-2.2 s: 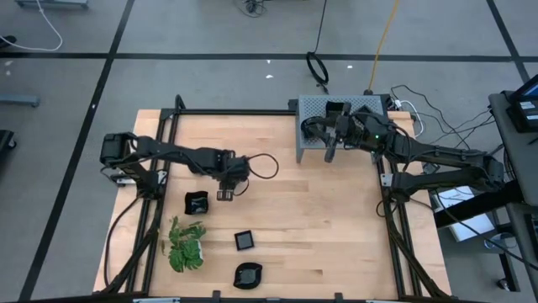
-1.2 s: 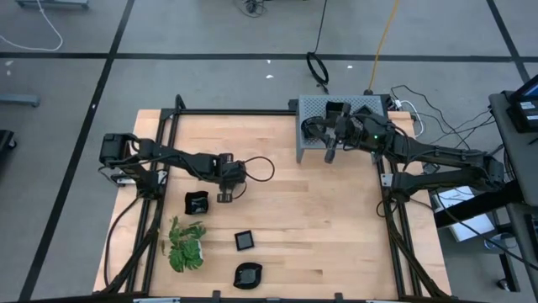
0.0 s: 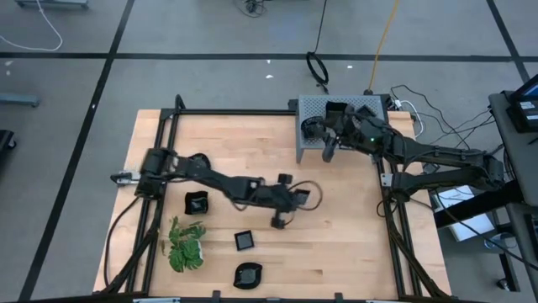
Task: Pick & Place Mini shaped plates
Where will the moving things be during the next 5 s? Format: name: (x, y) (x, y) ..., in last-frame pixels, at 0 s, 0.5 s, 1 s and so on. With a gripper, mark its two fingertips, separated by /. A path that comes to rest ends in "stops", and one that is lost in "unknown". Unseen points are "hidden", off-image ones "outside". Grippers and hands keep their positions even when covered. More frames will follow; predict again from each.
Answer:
small black square plate: (300, 197) (309, 192) stops
small black square plate: (244, 241) (244, 241) (244, 241) (244, 241) (244, 241) (244, 241) (260, 235) (282, 222) (293, 212) stops
robot's left gripper: (298, 203)/(298, 203) (308, 197)/(308, 197) (309, 194)/(310, 198) (291, 195)/(294, 203) (242, 227)/(244, 234) (238, 231)/(241, 237) (249, 231)/(250, 231) (292, 206)/(292, 206) (292, 205)/(292, 206) (290, 203)/(290, 204) (289, 204)/(294, 209)
robot's right gripper: (312, 127)/(315, 121) (313, 133)/(316, 127) (314, 135)/(317, 129) (314, 143)/(317, 137) (313, 146)/(315, 140) (312, 146)/(314, 139) (312, 146)/(315, 139) (313, 146)/(315, 140) (313, 146)/(315, 140) (313, 146)/(315, 140) (314, 157)/(316, 148)

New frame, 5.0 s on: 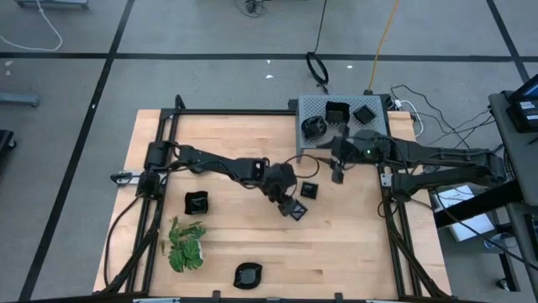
small black square plate: (309, 190) (309, 190) (309, 190) (309, 190) (308, 189) (308, 188) (310, 172) (357, 110) (363, 114) stops
robot's left gripper: (289, 204)/(294, 209) (289, 186)/(291, 191) (258, 160)/(255, 170) (223, 141)/(222, 151) stops
robot's right gripper: (314, 157)/(316, 148) (317, 187)/(316, 179) (307, 196)/(307, 188) (307, 201)/(307, 194) (308, 199)/(308, 192) (308, 195)/(308, 195) (311, 180)/(311, 180) (350, 117)/(350, 117) (362, 109)/(362, 109) (364, 112)/(364, 112) (360, 115)/(360, 115)

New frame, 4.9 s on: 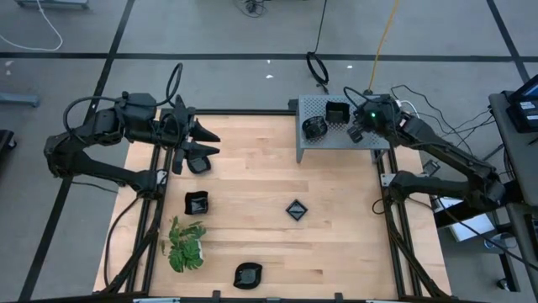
small black square plate: (296, 210) (296, 210) (296, 210) (296, 210) (296, 210) (296, 210) (297, 206) (305, 183) (312, 161) (332, 135) (366, 110)
robot's right gripper: (361, 115)/(361, 115) (360, 114)/(361, 114) (355, 116)/(362, 111) (323, 164)/(325, 157) (307, 193)/(308, 187) (301, 206)/(303, 201) (300, 207)/(302, 202) (299, 203)/(299, 203) (302, 174)/(302, 174) (338, 125)/(338, 125) (371, 108)/(371, 108)

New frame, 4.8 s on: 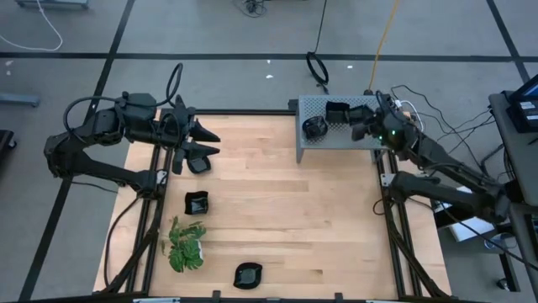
small black square plate: (356, 115) (367, 110) (368, 109) (369, 110) (368, 113) stops
robot's right gripper: (361, 113)/(361, 113) (376, 106)/(376, 106) (373, 109)/(373, 109) (377, 108)/(377, 108) (376, 107)/(377, 106) (371, 108)/(377, 106) (365, 118)/(370, 115) (380, 132)/(383, 126) (369, 124)/(371, 118) (362, 136)/(363, 129) (355, 129)/(359, 123)

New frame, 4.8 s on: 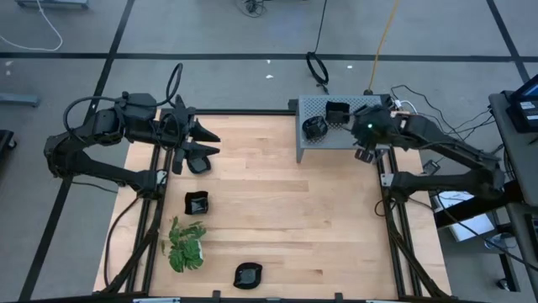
robot's right gripper: (357, 136)/(360, 129) (353, 118)/(358, 113) (362, 119)/(367, 114) (367, 121)/(372, 116) (367, 121)/(372, 116) (364, 123)/(369, 118) (366, 126)/(371, 121) (368, 125)/(372, 120) (373, 121)/(373, 121) (363, 113)/(363, 113) (366, 116)/(366, 116)

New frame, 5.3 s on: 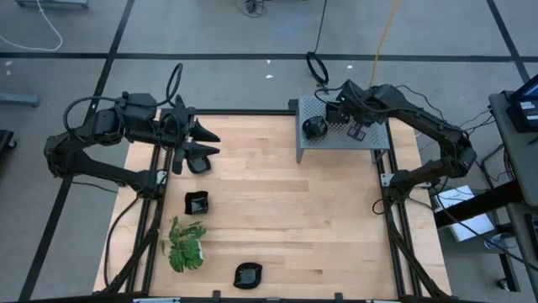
robot's left gripper: (221, 140)/(219, 150) (221, 140)/(219, 150) (221, 140)/(219, 150) (221, 140)/(219, 150) (221, 140)/(219, 150) (221, 140)/(219, 150) (221, 140)/(219, 150) (221, 140)/(219, 150) (221, 140)/(219, 150) (221, 139)/(220, 148) (237, 127)/(235, 138)
robot's right gripper: (366, 116)/(366, 116) (366, 118)/(366, 118) (367, 118)/(367, 118) (367, 119)/(367, 119) (366, 120)/(367, 117) (361, 119)/(364, 114) (309, 138)/(310, 133) (275, 181)/(275, 175) (255, 222)/(254, 216) (267, 242)/(264, 234) (298, 184)/(298, 174)

